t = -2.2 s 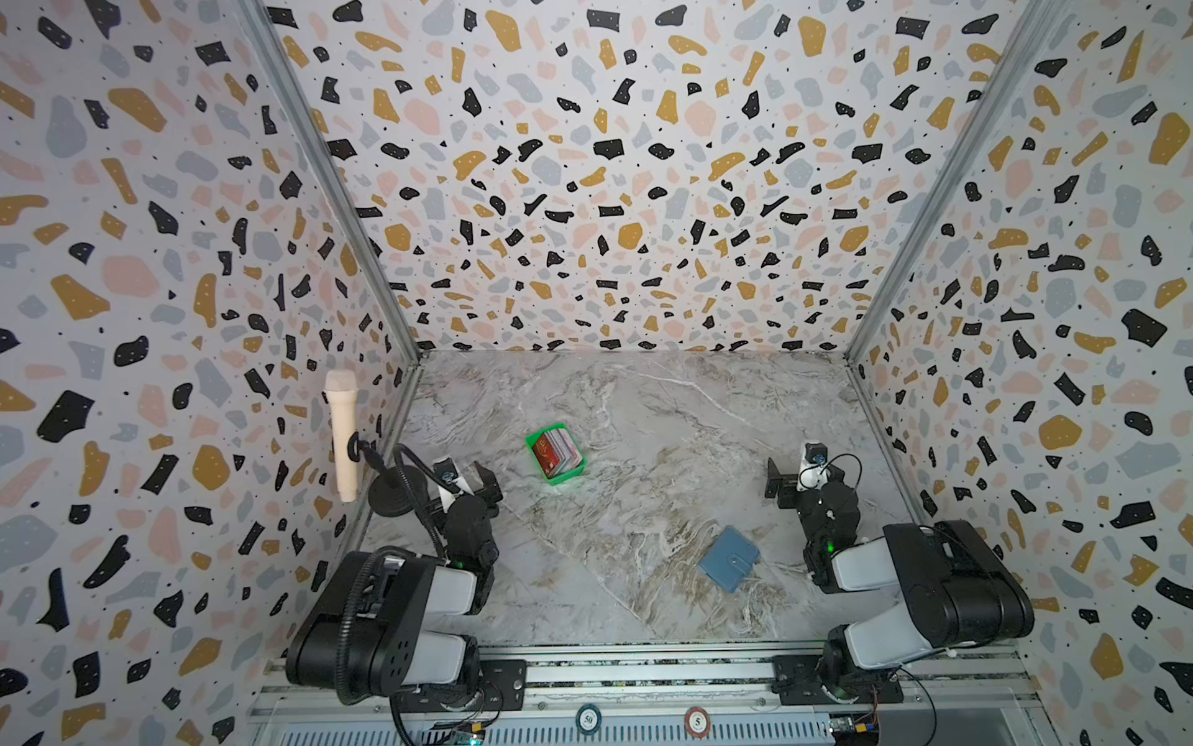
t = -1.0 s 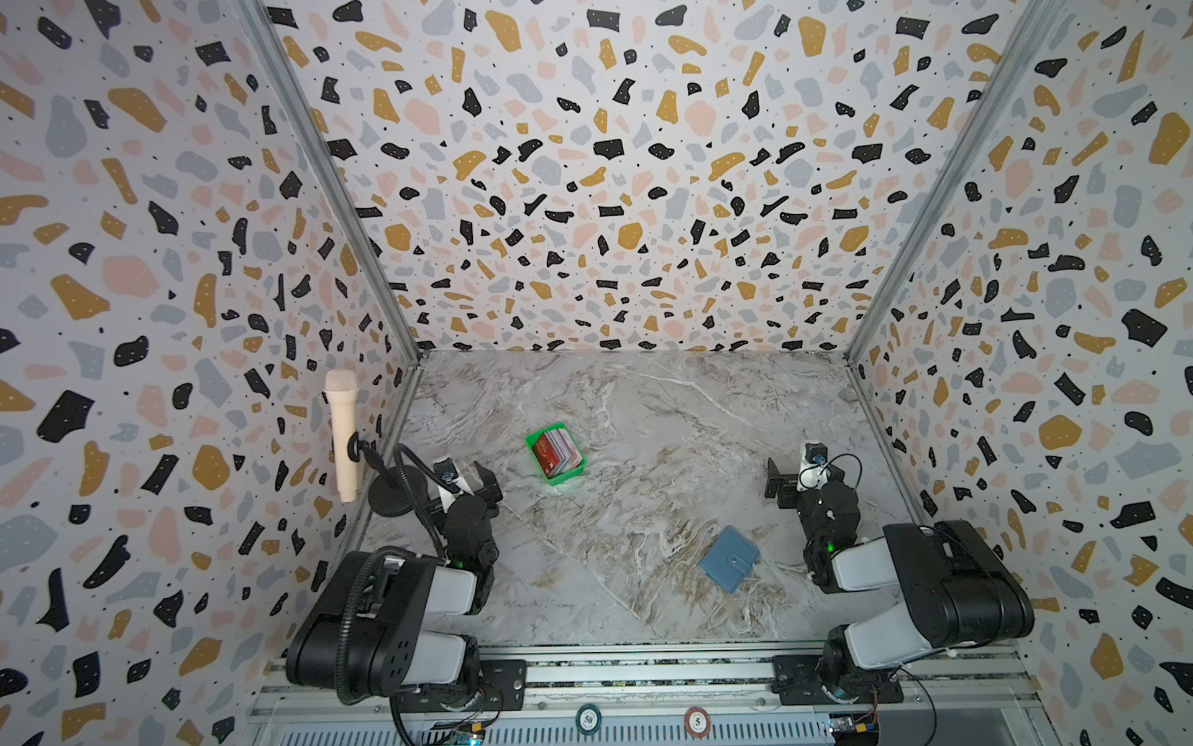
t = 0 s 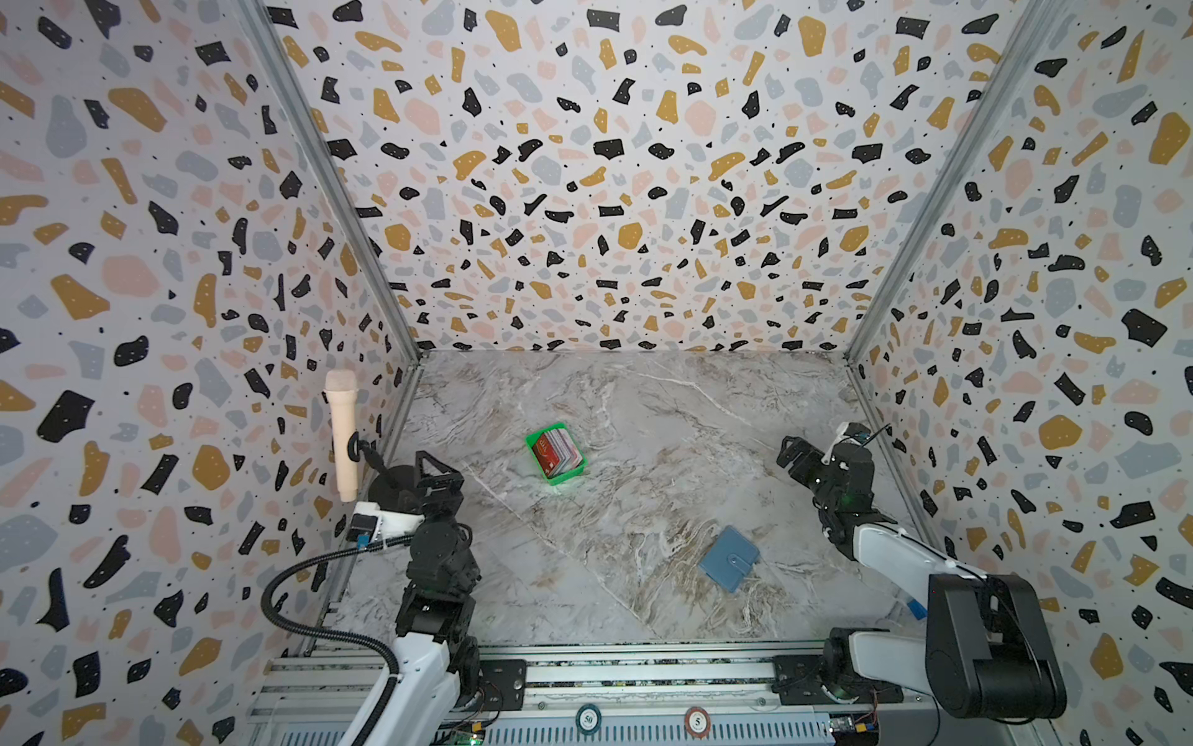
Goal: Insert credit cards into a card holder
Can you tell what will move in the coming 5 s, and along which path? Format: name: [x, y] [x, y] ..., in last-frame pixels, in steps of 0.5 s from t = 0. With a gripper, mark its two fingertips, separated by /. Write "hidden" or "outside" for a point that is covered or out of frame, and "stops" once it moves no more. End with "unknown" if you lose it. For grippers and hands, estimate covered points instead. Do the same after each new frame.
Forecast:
green tray with cards: [555, 453] [555, 453] [555, 453] [555, 453] [557, 453] [585, 448] [633, 436] stops
blue card holder: [729, 558] [729, 558] [729, 558] [729, 558] [729, 558] [729, 558] [729, 558] [729, 558] [729, 558] [713, 561] [685, 568]
robot's left gripper: [407, 491]/[424, 453] [493, 463]/[514, 441] [496, 483]/[525, 458] [498, 500]/[527, 477] [501, 506]/[530, 482] [501, 506]/[531, 483] [508, 505]/[537, 483] [524, 495]/[551, 478] [586, 503]/[616, 499] [618, 519]/[646, 522] [624, 557]/[647, 559]
robot's right gripper: [786, 439]/[821, 462] [713, 453]/[747, 458] [604, 445]/[637, 432] [554, 453]/[584, 439] [540, 451]/[572, 436] [574, 444]/[601, 436] [625, 431]/[657, 424] [637, 407]/[677, 399] [709, 488]/[746, 492] [725, 543]/[756, 557] [679, 556]/[703, 558]

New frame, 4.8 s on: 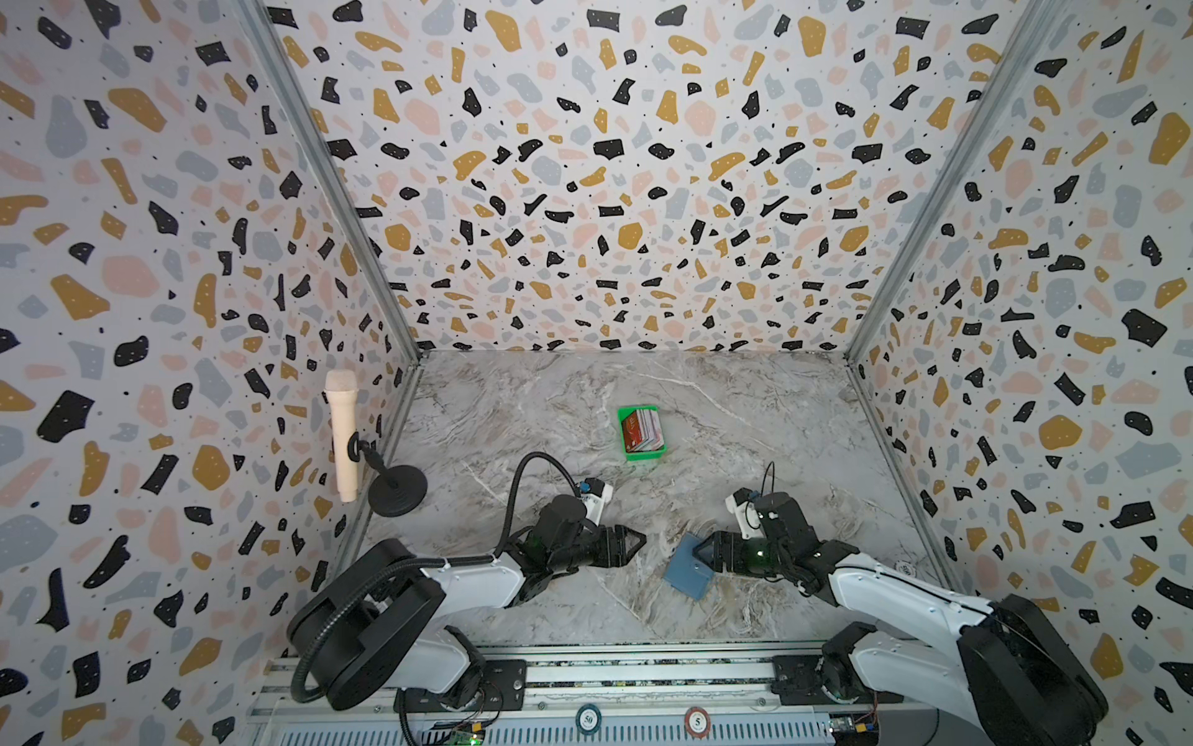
blue card holder: [692, 565] [674, 572] [665, 558] [660, 532] [651, 506] [655, 507] [658, 495] [651, 493] [646, 482] [638, 472] [621, 464]
robot's left gripper: [621, 539]/[645, 541] [639, 578]/[658, 581] [653, 595]/[654, 595] [652, 553]/[654, 553] [641, 530]/[642, 530] [646, 527]/[647, 527] [636, 514]/[646, 516] [641, 503]/[648, 505] [640, 504]/[643, 505] [633, 496]/[635, 496] [622, 489]/[625, 489]
robot's right gripper: [694, 552]/[720, 558] [667, 561]/[690, 562] [662, 564]/[684, 563] [662, 531]/[690, 521] [665, 525]/[674, 519] [663, 524]/[678, 514] [662, 519]/[663, 518] [653, 521]/[653, 519] [650, 508]/[649, 508] [644, 499]/[649, 496] [613, 475]/[643, 462]

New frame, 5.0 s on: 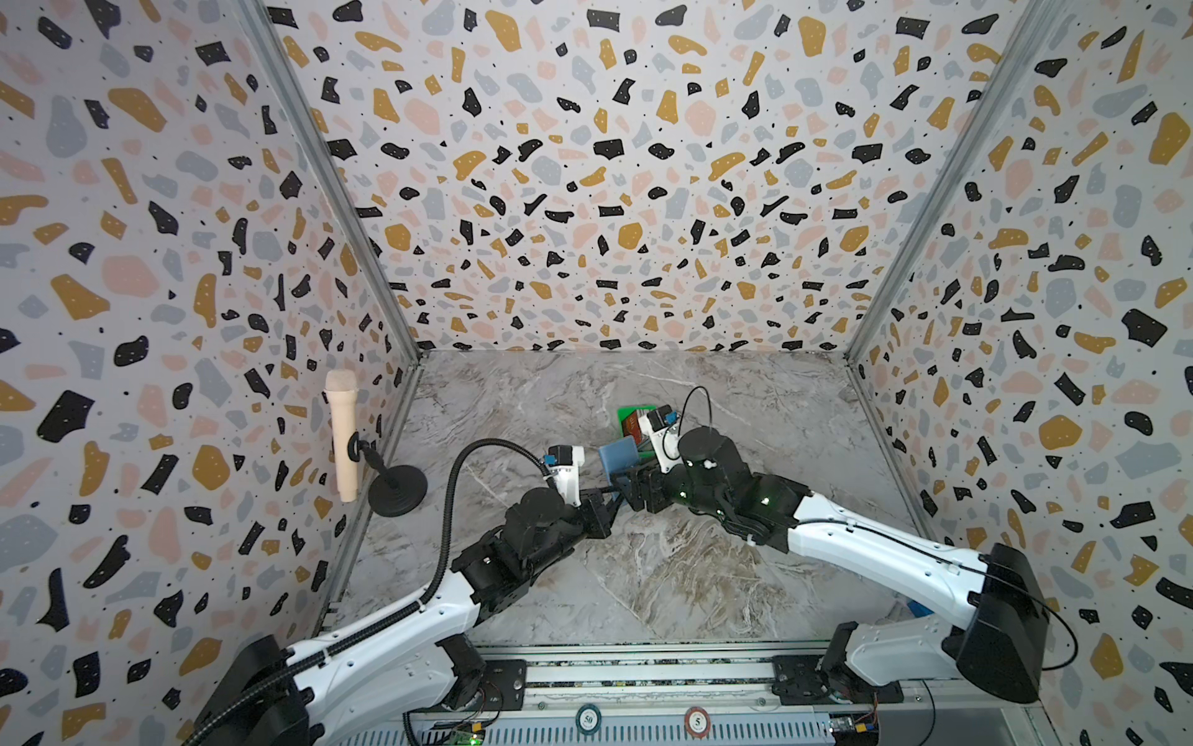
blue card holder: [621, 464] [610, 472] [618, 485] [627, 498] [633, 506] [638, 511] [641, 527] [639, 535] [638, 543] stops
robot's left gripper: [622, 489]/[625, 489] [614, 496]/[617, 496] [617, 495]/[619, 495] [625, 526]/[627, 526] [627, 523]/[630, 523] [632, 526]/[635, 526] [627, 560]/[633, 560] [619, 543]/[640, 544] stops
robot's right gripper: [613, 475]/[643, 462] [618, 471]/[631, 464] [643, 473]/[645, 472] [668, 508]/[686, 501] [659, 510]/[676, 501] [663, 508]/[668, 506] [674, 540]/[676, 540] [666, 540]/[667, 539] stops

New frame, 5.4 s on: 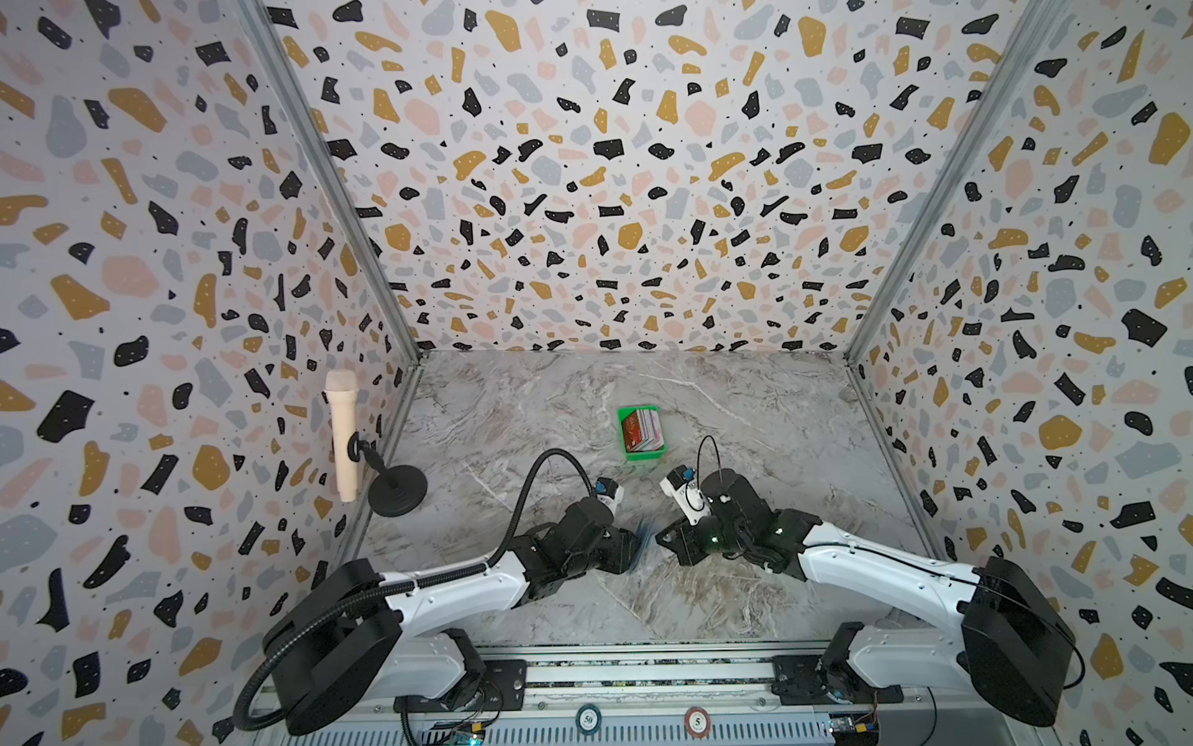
robot's left gripper: [619, 537]/[639, 541] [602, 553]/[615, 555] [609, 560]/[620, 561] [611, 557]/[622, 559] [612, 549]/[624, 551] [608, 546]/[620, 548] [614, 554]/[619, 554] stops
robot's right gripper: [657, 540]/[658, 539] [685, 538]/[686, 537] [687, 539]/[705, 536] [654, 523]/[667, 516] [653, 556]/[665, 550] [631, 552]/[640, 546] [633, 558]/[641, 551] [649, 533]/[666, 524] [648, 536]/[666, 525] [653, 533]/[670, 523] [643, 545]/[660, 534]

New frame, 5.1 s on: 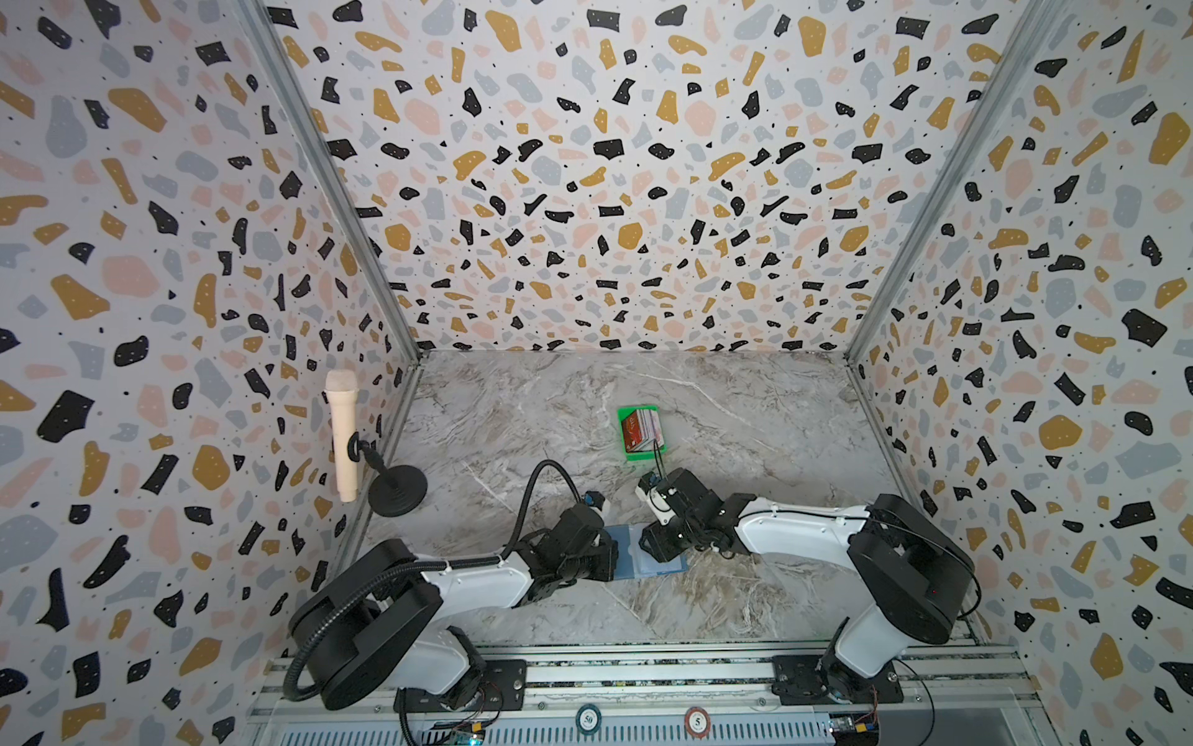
robot's left gripper: [616, 556]/[617, 556] [621, 555]/[622, 555] [622, 545]/[625, 545] [629, 527]/[630, 527] [633, 541]/[634, 541] [633, 541]/[633, 541] [627, 538]/[628, 538] [615, 526]/[617, 526] [612, 547]/[612, 547] [610, 548]/[610, 548] [612, 534]/[613, 533]
robot's right gripper: [640, 546]/[657, 536] [629, 554]/[645, 545] [625, 554]/[640, 546] [625, 557]/[640, 549] [624, 561]/[640, 552] [641, 548]/[650, 544] [648, 554]/[653, 552] [623, 556]/[629, 552] [624, 553]/[631, 548] [654, 547]/[662, 544] [643, 518]/[665, 510]

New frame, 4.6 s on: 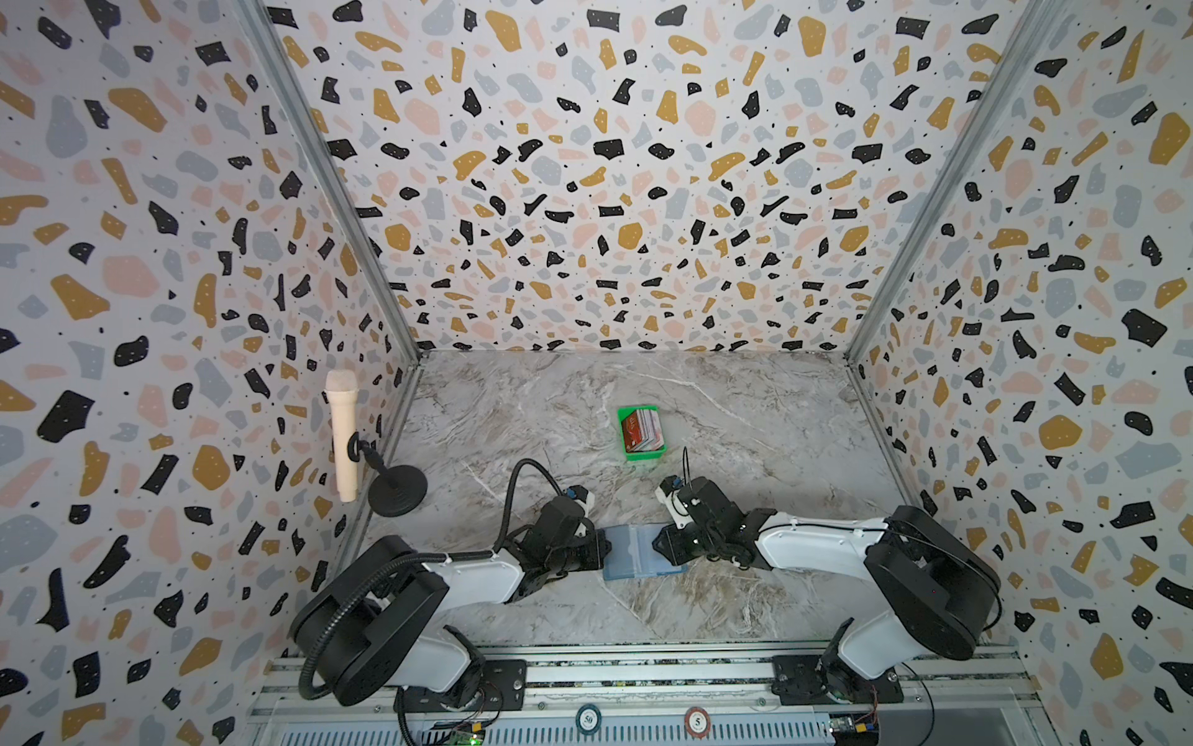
green tray with cards: [641, 433] [641, 433] [641, 433] [645, 431] [649, 430] [652, 429] [664, 429] [673, 429] stops
robot's left gripper: [610, 548]/[610, 548] [611, 526]/[615, 526] [600, 517]/[609, 517] [589, 531]/[600, 531] stops
robot's right gripper: [653, 547]/[662, 544] [642, 492]/[666, 484] [634, 435]/[671, 429] [627, 432]/[662, 422] [640, 429]/[669, 419] [646, 427]/[682, 413] [658, 426]/[692, 411] [666, 426]/[700, 410] [670, 418]/[706, 403] [669, 428]/[699, 418] [676, 431]/[707, 420]

